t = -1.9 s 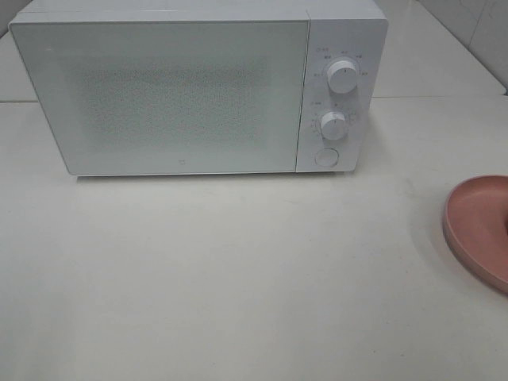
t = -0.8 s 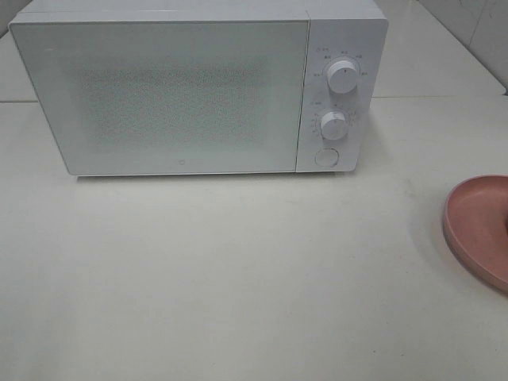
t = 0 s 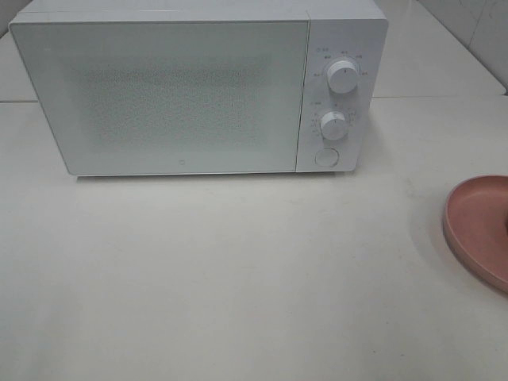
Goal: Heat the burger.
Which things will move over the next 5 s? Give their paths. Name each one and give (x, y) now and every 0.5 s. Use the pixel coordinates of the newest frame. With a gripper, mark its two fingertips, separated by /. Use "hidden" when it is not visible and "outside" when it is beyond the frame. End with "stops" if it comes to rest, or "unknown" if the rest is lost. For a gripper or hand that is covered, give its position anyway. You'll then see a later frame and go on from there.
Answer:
black robot gripper: outside outside (483, 68)/(487, 67) (463, 101)/(468, 100) (412, 134)/(418, 132) (379, 160)/(385, 159) (341, 151)/(348, 149) (341, 143)/(347, 141) (349, 146)/(354, 147) (349, 159)/(353, 161) (344, 162)/(347, 165)

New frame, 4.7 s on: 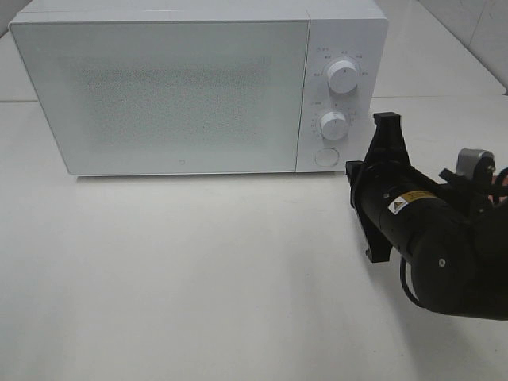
white microwave door: (168, 98) (168, 98) (168, 98) (168, 98) (168, 98) (168, 98) (168, 98) (165, 106) (151, 141) (103, 173) (79, 186)
black robot gripper: (349, 164)/(352, 167) (341, 161)/(344, 164) (333, 158)/(335, 161) (327, 156)/(329, 159) (327, 157)/(328, 160) (326, 157)/(327, 160) (323, 154)/(325, 157) (321, 153)/(323, 156) (321, 152)/(323, 155) stops

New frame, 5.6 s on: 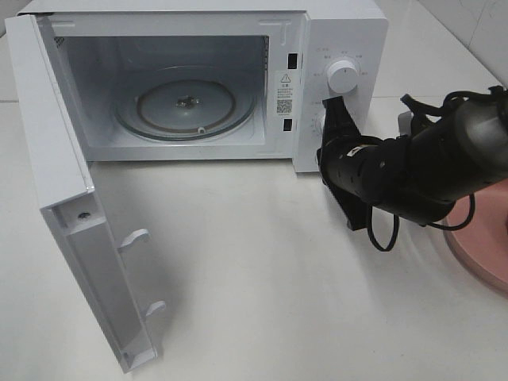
black robot gripper: (320, 152)/(321, 155) (322, 184)/(338, 164) (364, 205)/(403, 189) (405, 214)/(462, 204) (412, 232)/(480, 222) (418, 249)/(493, 239) (423, 259)/(486, 248) (441, 258)/(478, 248) (465, 253)/(479, 244) (477, 254)/(489, 244) (473, 259)/(486, 247)

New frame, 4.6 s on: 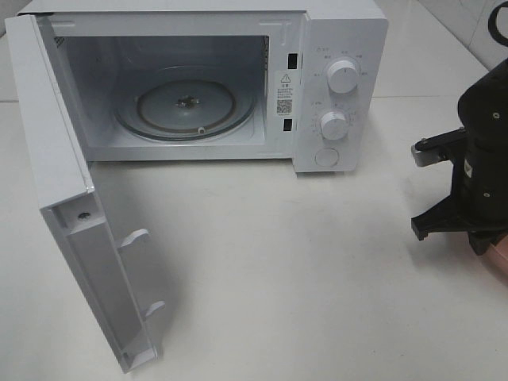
pink plate: (506, 234) (506, 231) (506, 230) (506, 229) (469, 221) (419, 196) (379, 187) (340, 181) (297, 179) (254, 177) (240, 175)
burger: hidden hidden hidden hidden hidden (423, 151) (381, 141) (340, 137) (292, 134) (244, 131) (228, 129)
black robot gripper: (479, 254)/(491, 244) (471, 260)/(484, 247) (465, 266)/(478, 251) (453, 262)/(463, 247) (425, 250)/(434, 235) (398, 228)/(406, 212) (373, 218)/(379, 202) (349, 213)/(354, 197) (322, 210)/(326, 195) (294, 208)/(297, 192) (284, 206)/(287, 190)

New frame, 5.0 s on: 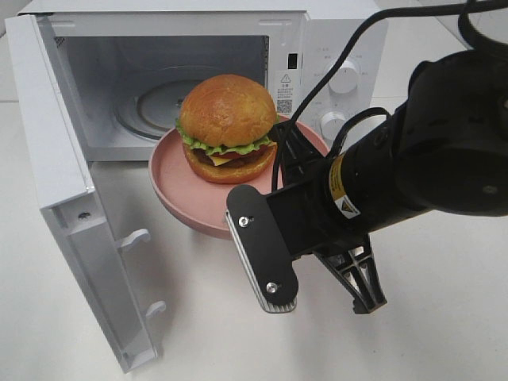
pink plate: (240, 175) (236, 179) (232, 183) (228, 187) (208, 175) (191, 156) (184, 148) (183, 133) (180, 121) (175, 114) (173, 109)
burger: (228, 129) (224, 135) (220, 140) (216, 145) (200, 137) (184, 118) (177, 113) (177, 96) (175, 83) (170, 77) (169, 74)
black robot gripper: (284, 206)/(287, 190) (281, 207)/(284, 192) (277, 209)/(280, 194) (274, 210)/(277, 196) (251, 199)/(254, 186) (226, 178)/(229, 165) (213, 169)/(216, 157) (210, 154)/(212, 142) (204, 142)/(206, 131) (195, 135)/(197, 124) (190, 130)/(192, 119)

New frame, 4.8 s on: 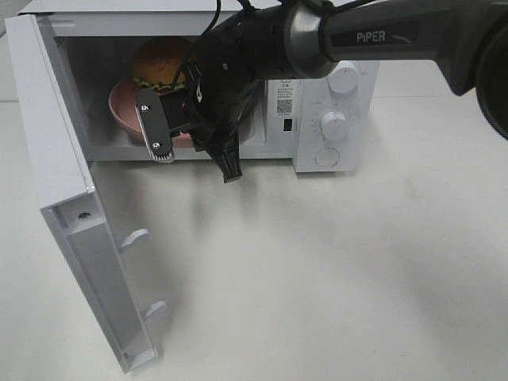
pink plate: (172, 110) (175, 107) (177, 105) (180, 103) stops
black robot gripper: (190, 131)/(193, 120) (189, 129)/(191, 118) (188, 128)/(190, 117) (186, 127)/(189, 115) (186, 129)/(189, 108) (194, 137)/(197, 102) (203, 145)/(205, 96) (217, 152)/(221, 92) (234, 158)/(243, 89) (252, 165)/(265, 86) (294, 163)/(324, 88)

